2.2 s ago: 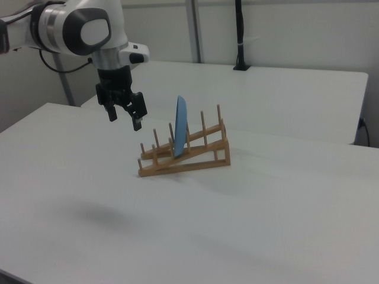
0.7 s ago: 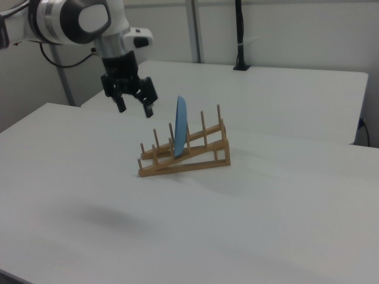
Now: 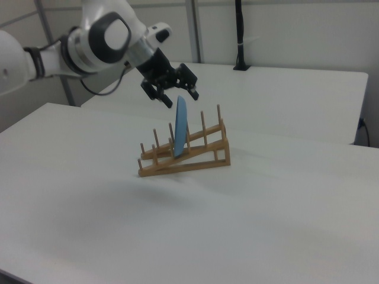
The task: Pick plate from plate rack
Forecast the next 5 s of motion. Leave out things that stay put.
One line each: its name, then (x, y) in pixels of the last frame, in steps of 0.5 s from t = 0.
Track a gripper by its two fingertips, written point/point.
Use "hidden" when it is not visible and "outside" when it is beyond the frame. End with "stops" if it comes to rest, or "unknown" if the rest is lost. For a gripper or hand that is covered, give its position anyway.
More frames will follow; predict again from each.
blue plate: (181, 126) (181, 126) (181, 126) (181, 126) (180, 118) (178, 102) (174, 94) (169, 87) (165, 88) (159, 101) (156, 108)
gripper: (197, 98)/(173, 106) (201, 102)/(180, 110) (192, 99)/(172, 107) (192, 106)/(183, 112) (185, 107)/(184, 108) (182, 83)/(181, 84) (179, 74)/(177, 74) (179, 74)/(177, 74) (179, 74)/(177, 74) (177, 80)/(176, 80) (177, 82)/(175, 82)

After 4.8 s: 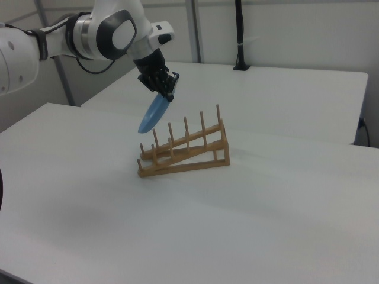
blue plate: (156, 108) (156, 109) (156, 109) (144, 119) (131, 130) (124, 145) (130, 176) (133, 196) (133, 202) (133, 207) (134, 207)
gripper: (177, 82)/(175, 82) (177, 82)/(175, 82) (172, 101)/(170, 101) (170, 112)/(168, 112) (158, 120)/(156, 119) (152, 137)/(149, 137) (156, 174)/(154, 173) (164, 198)/(162, 198) (174, 212)/(157, 206) (182, 201)/(154, 192) (161, 155)/(134, 150)

